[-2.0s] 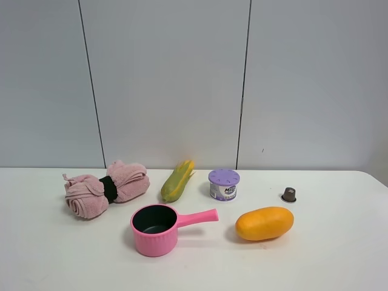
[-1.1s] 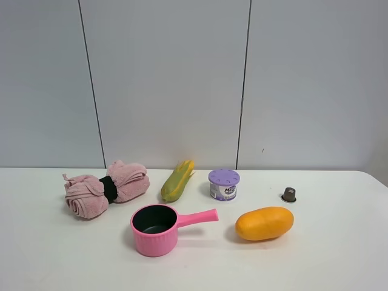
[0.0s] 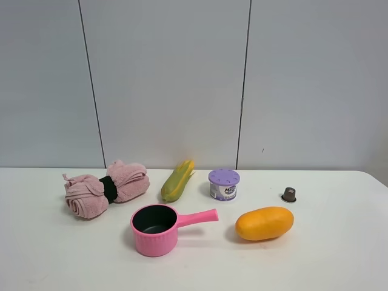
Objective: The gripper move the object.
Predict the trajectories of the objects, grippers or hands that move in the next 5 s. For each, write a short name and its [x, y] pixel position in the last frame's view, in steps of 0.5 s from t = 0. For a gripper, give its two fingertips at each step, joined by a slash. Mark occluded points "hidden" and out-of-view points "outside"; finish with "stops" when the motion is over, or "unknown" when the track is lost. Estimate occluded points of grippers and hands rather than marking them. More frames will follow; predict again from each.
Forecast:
black robot gripper: outside outside outside [230, 139]/[223, 129] [258, 173]/[249, 159] [265, 203]/[256, 185] [278, 221]/[267, 202] [279, 234]/[268, 213] [288, 235]/[276, 214] [287, 252]/[274, 227] [290, 251]/[275, 230]

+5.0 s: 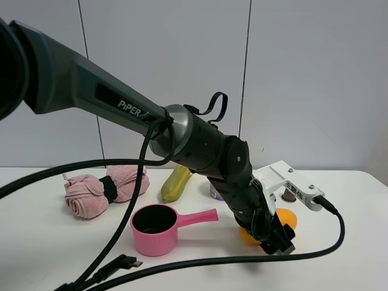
orange mango: [268, 226] [271, 225] [283, 126] [224, 123] [197, 113] [171, 117] [166, 165] [163, 186] [159, 188] [156, 196] [157, 201]
black robot gripper: [290, 250]/[275, 230] [290, 245]/[277, 228] [296, 147]/[283, 132] [238, 141]/[229, 128] [214, 130]/[198, 120] [192, 125]/[171, 120] [184, 182]/[164, 170] [181, 203]/[162, 190] [177, 201]/[158, 191] [175, 206]/[157, 197] [175, 211]/[157, 201]

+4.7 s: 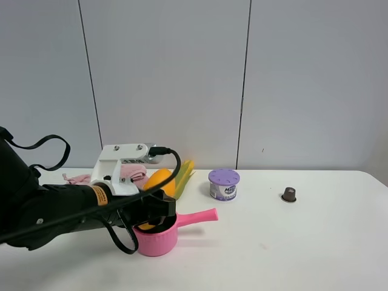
orange mango: [156, 199] [157, 201] [154, 207] [152, 212] stops
black robot gripper: [175, 210]/[156, 200] [176, 212]/[157, 202] [181, 205]/[155, 194] [183, 167]/[153, 159] [160, 155]/[138, 148] [120, 167]/[106, 157] [92, 157]/[80, 149] outside outside outside outside

